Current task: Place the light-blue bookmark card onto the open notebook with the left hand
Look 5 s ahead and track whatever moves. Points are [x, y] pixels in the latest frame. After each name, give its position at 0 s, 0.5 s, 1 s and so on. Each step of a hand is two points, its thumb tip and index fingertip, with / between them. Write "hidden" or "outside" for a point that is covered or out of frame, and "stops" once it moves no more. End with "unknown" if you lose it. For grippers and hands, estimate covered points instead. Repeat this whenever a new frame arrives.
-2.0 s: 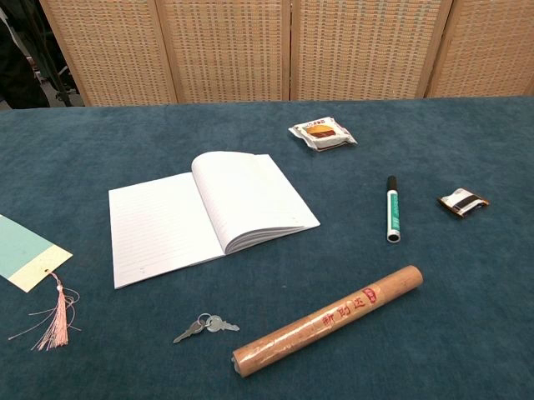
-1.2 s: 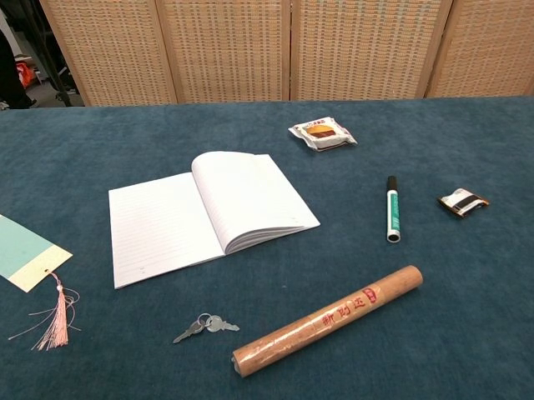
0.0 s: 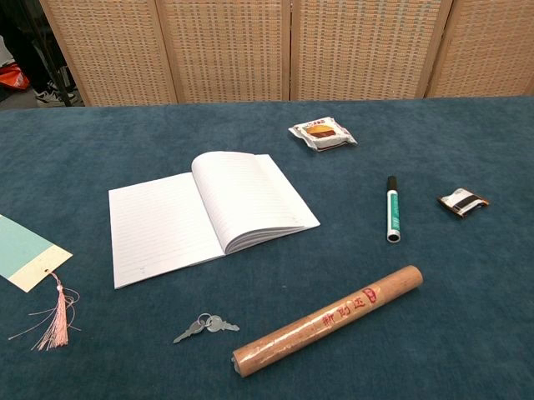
left robot hand: outside outside [0, 202]/[2, 177] [0, 222]/[24, 194] [0, 241]/[28, 212] [0, 247]/[28, 218] [0, 251]/[26, 223] [0, 253]/[24, 225] [0, 252]/[29, 223] [0, 253]/[30, 226] [0, 253]/[34, 225]

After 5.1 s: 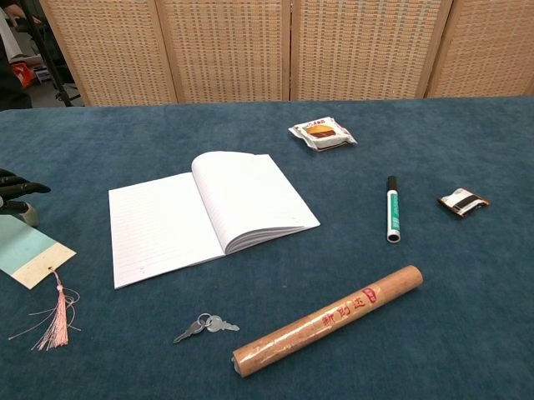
light-blue bookmark card with pink tassel: [15, 244] [17, 239] [35, 203] [110, 181] [136, 191] [183, 192] [184, 201] [164, 206] [167, 218] [166, 216] [171, 216]
left robot hand: [0, 252]/[34, 225] [0, 247]/[33, 220] [0, 213]/[52, 185] [83, 190]/[129, 161] [108, 196]/[154, 173] [156, 197]/[203, 172] [156, 203]/[205, 182] [139, 208]/[186, 188] [141, 219]/[188, 201] [140, 217]/[186, 199] [143, 216]/[190, 197]

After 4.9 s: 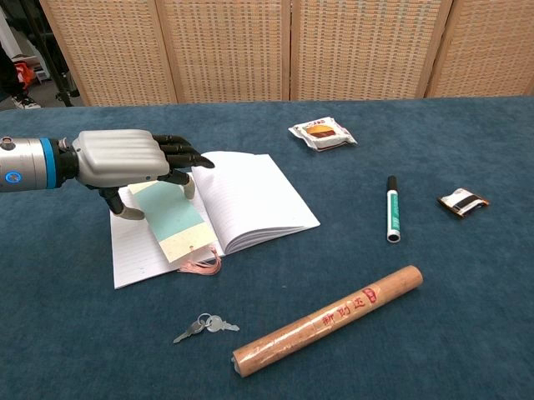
light-blue bookmark card with pink tassel: [170, 214] [173, 222] [173, 222] [173, 222] [173, 222] [173, 222] [173, 222] [173, 222] [173, 222] [177, 222] [180, 220]
left robot hand: [143, 216]/[190, 198] [140, 217]/[189, 196] [135, 209]/[181, 171] [114, 205]/[174, 129] [59, 237]/[129, 167] [65, 251]/[137, 186] [78, 254]/[143, 193] [83, 258]/[148, 199] [89, 261]/[153, 202] [95, 261]/[158, 202] [101, 259]/[163, 201]

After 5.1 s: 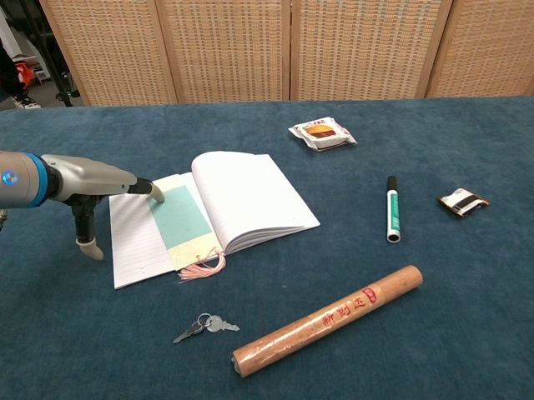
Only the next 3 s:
left robot hand: [103, 258]/[164, 201] [110, 259]/[171, 201] [114, 258]/[175, 199] [114, 257]/[174, 199] [127, 241]/[188, 177] [85, 189]/[137, 104] outside

